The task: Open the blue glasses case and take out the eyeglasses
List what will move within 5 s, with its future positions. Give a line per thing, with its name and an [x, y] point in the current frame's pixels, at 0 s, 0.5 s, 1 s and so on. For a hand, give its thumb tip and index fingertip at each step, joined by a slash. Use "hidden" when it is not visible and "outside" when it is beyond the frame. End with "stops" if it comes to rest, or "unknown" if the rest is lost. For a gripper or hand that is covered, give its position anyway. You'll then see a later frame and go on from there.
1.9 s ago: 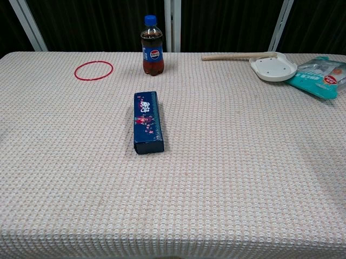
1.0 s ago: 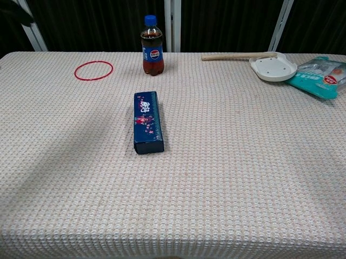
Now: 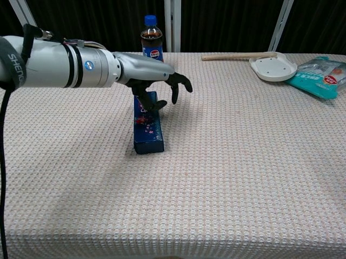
blue glasses case: [148, 122] [134, 125] [126, 128] [126, 128] [128, 117] [129, 112] [129, 112] [130, 112] [134, 112] [141, 108] [144, 106]
five-fingered robot hand: [166, 103]/[174, 103] [128, 101]/[132, 105] [106, 112]/[128, 86] [125, 137]/[164, 97] [126, 122]/[158, 86] [121, 116]/[149, 88] [119, 114]/[142, 97] [122, 112]/[140, 102] [128, 105]/[146, 98] [137, 97]/[159, 82] [145, 98]/[164, 90]

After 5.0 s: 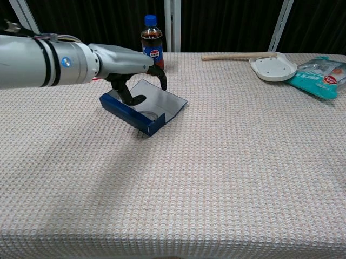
blue glasses case: [144, 106] [144, 106] [145, 111] [109, 113] [96, 114] [96, 114] [95, 121] [95, 121] [93, 123] [91, 121] [102, 108]
thin-framed eyeglasses: [137, 112] [137, 112] [132, 112] [99, 107] [89, 104] [89, 104] [99, 109] [99, 109] [98, 110] [96, 106] [105, 91]
five-fingered robot hand: [145, 98]/[164, 90] [134, 110]/[152, 107] [123, 119]/[134, 122] [75, 103]/[83, 108] [74, 78]/[91, 73] [99, 85]/[103, 87] [114, 91]/[118, 93] [106, 105]/[111, 98] [105, 103]/[110, 99] [104, 99]/[109, 98] [112, 83]/[115, 81]

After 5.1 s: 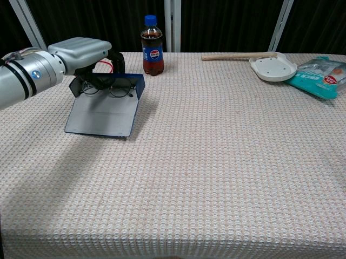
blue glasses case: [105, 105] [111, 99] [117, 99] [121, 100] [121, 101] stops
thin-framed eyeglasses: [107, 87] [112, 85] [108, 100] [99, 120] [99, 120] [99, 120] [100, 120] [100, 120] [94, 119] [79, 124] [74, 151]
five-fingered robot hand: [114, 79]/[117, 77] [119, 75]/[123, 72] [124, 75]/[129, 70] [124, 83]/[130, 74] [120, 93]/[128, 83] [97, 113]/[105, 104] [100, 119]/[107, 112] [99, 122]/[104, 118] [94, 118]/[93, 116] [75, 122]/[78, 115] [65, 151]/[82, 124]

